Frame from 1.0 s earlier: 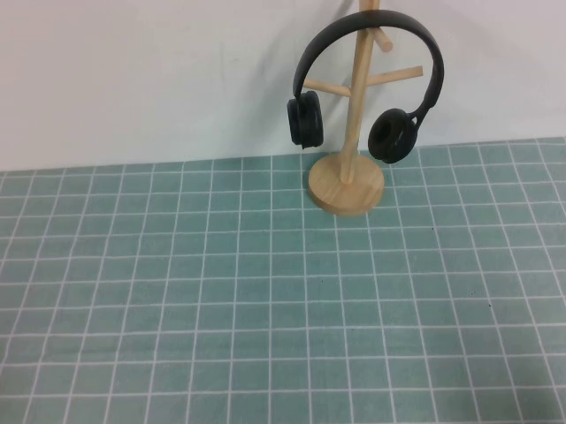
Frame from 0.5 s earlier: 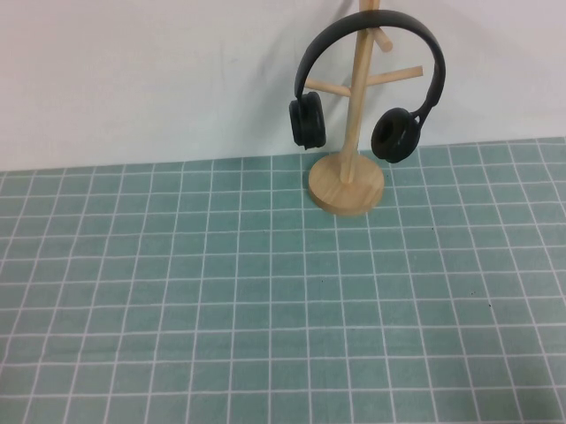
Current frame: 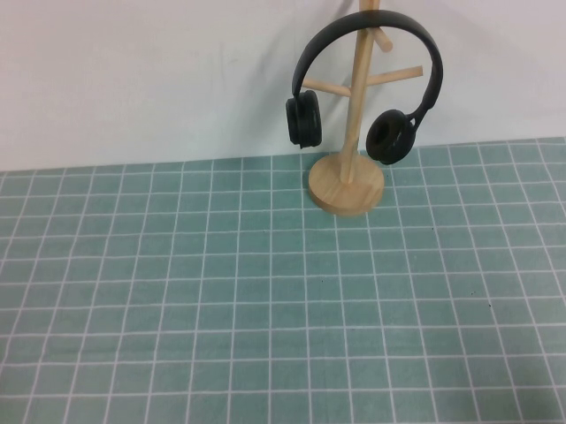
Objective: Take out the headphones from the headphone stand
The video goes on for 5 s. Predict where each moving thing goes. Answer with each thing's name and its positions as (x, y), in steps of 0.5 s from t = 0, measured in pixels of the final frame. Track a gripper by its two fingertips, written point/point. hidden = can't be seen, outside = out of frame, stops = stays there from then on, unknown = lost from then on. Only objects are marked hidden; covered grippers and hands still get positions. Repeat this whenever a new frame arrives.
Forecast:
black headphones: (364, 87) (367, 87) (368, 87) (365, 87) (366, 87) (367, 87) (368, 87) (367, 87) (366, 87) (370, 84) (376, 82)
black robot gripper: outside outside outside outside outside outside outside outside (418, 95)/(436, 109) (411, 90)/(427, 102) (402, 83)/(416, 93)

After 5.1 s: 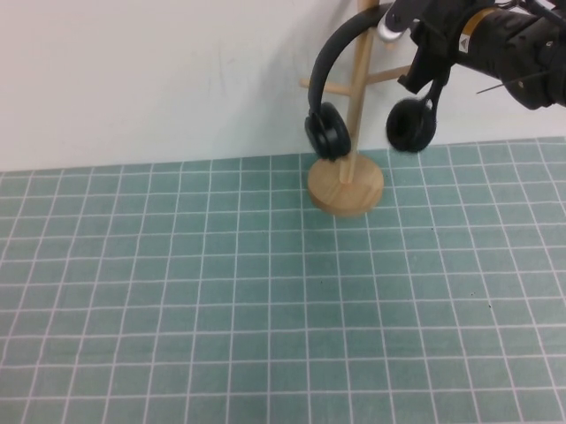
black headphones: (377, 81) (386, 128) (350, 248) (298, 332) (286, 334) stops
black robot gripper: (401, 81)/(414, 91) (408, 108)/(421, 119) (368, 207)/(380, 220) (312, 287)/(330, 297) (303, 279)/(342, 282) (432, 289)/(447, 306) outside outside outside outside outside

